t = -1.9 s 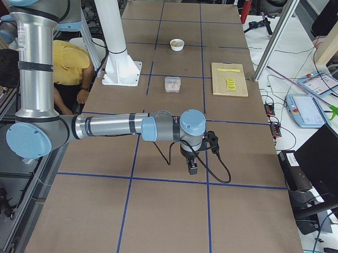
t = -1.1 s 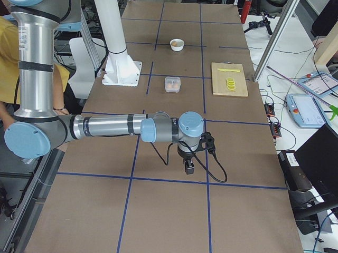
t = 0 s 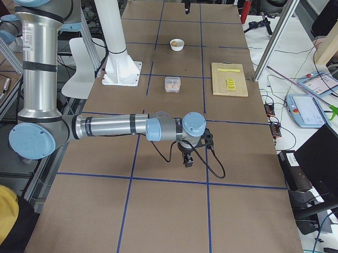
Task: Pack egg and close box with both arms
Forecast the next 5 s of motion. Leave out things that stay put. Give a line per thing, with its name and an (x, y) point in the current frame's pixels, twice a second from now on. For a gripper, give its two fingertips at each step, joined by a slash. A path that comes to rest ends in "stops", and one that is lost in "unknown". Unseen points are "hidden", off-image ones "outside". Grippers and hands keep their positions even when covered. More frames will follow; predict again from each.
robot's left gripper: (187, 15)/(185, 16) (180, 29)/(182, 31) (176, 37)/(180, 42) (176, 39)/(180, 45) (175, 39)/(178, 45) (174, 41)/(177, 47) (173, 42)/(176, 48) stops

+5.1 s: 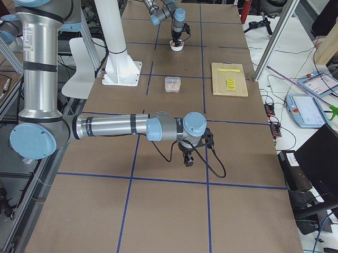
brown egg: (175, 44) (178, 44) (181, 43) (179, 54) (174, 71) (172, 74) (170, 78) (170, 79) (170, 81) (170, 82) hidden
robot's left gripper: (172, 44)/(174, 48) (175, 41)/(176, 45) (181, 39)/(183, 42) (179, 54)/(180, 57) (173, 73)/(172, 76) (169, 78)/(168, 81) (169, 78)/(168, 81) (171, 77)/(169, 81) (176, 73)/(175, 78) (189, 53)/(186, 57) (198, 38)/(194, 42)
robot's right gripper: (181, 145)/(186, 162) (181, 145)/(186, 162) (181, 145)/(186, 162) (182, 144)/(186, 161) (182, 143)/(187, 160) (182, 144)/(187, 161) (182, 144)/(186, 161) (181, 144)/(186, 161) (182, 143)/(187, 160) (183, 127)/(186, 143) (180, 110)/(181, 123)

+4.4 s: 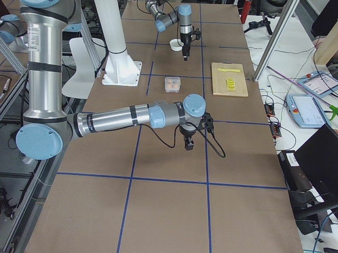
robot's left gripper: (187, 58)/(184, 62) (196, 40)/(193, 44) (201, 33)/(197, 38) (201, 33)/(197, 38) (203, 30)/(200, 34) (207, 19)/(202, 24) (207, 3)/(202, 8) outside outside stops
robot's right gripper: (183, 131)/(187, 148) (182, 113)/(183, 127) (177, 98)/(176, 110) (176, 81)/(174, 91) (176, 72)/(173, 83) (184, 97)/(183, 109) (198, 131)/(198, 146) (195, 147)/(196, 165) (196, 145)/(197, 163) (196, 143)/(196, 162) (194, 143)/(195, 162)

